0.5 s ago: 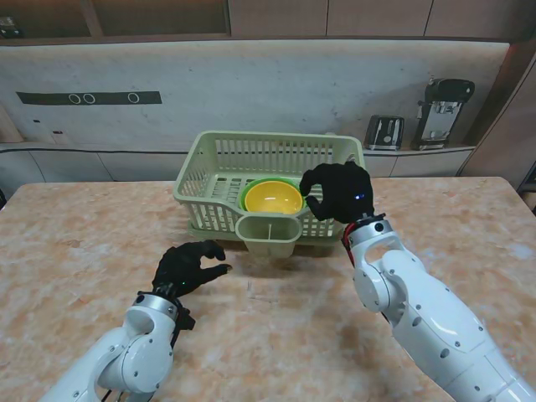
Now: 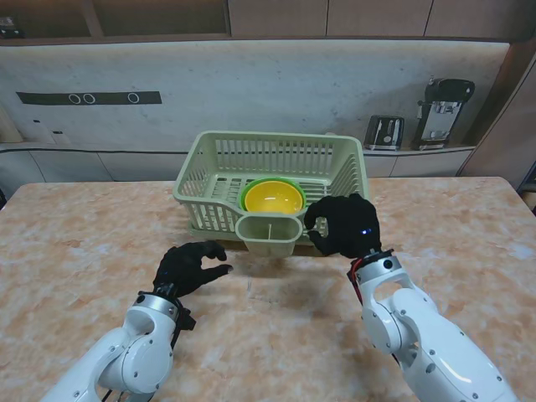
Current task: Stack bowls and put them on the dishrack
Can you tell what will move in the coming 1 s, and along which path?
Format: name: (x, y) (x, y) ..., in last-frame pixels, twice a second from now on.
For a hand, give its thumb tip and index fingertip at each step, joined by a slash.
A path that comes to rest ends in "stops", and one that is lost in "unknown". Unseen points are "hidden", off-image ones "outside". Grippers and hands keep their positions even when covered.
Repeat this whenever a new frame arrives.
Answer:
right hand: (309, 233)/(307, 226) (310, 254)/(311, 247) (306, 261)/(307, 255)

